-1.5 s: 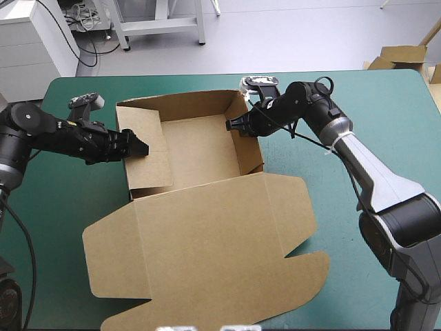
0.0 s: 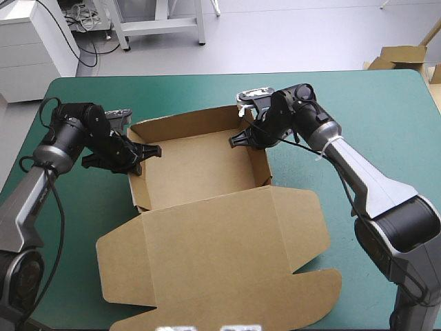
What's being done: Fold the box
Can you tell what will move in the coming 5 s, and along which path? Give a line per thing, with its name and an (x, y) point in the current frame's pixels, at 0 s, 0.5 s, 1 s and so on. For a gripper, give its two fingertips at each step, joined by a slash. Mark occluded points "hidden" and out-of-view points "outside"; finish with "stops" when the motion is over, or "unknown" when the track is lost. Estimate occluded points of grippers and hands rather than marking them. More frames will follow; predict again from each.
open cardboard box: (214, 221) (223, 226) (227, 229) (227, 231) (228, 232) (229, 232) (231, 233) (231, 233) (231, 233) (233, 235) (240, 239)
left gripper: (139, 174)/(141, 171) (159, 171)/(161, 168) (171, 169)/(173, 166) (176, 169)/(178, 167) (176, 155)/(178, 152) (173, 132)/(175, 128) (171, 108)/(172, 103) (158, 124)/(160, 118) (143, 194)/(146, 187) (130, 262)/(134, 254) (125, 297)/(130, 288)
right gripper: (254, 149)/(258, 148) (271, 159)/(276, 158) (280, 166)/(285, 165) (281, 172)/(285, 171) (282, 166)/(289, 164) (286, 153)/(296, 150) (290, 139)/(303, 136) (290, 158)/(311, 154) (284, 172)/(304, 169) (282, 179)/(294, 176) (286, 178)/(291, 176)

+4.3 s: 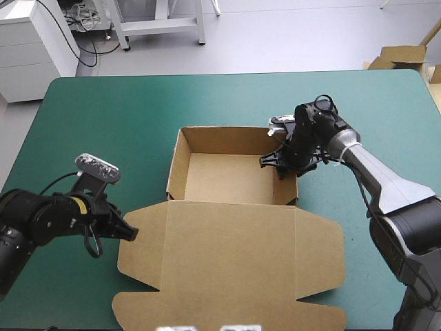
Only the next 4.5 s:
open cardboard box: (231, 233) (236, 239) (249, 238) (298, 221) (348, 205) (394, 189) (395, 187) stops
left gripper: (134, 239)/(137, 231) (125, 294)/(130, 284) (125, 301)/(130, 293) stops
right gripper: (280, 179)/(298, 175) (284, 179)/(289, 176) (288, 177)/(293, 174) outside outside outside outside outside (363, 175)/(363, 169) (354, 246)/(354, 239)

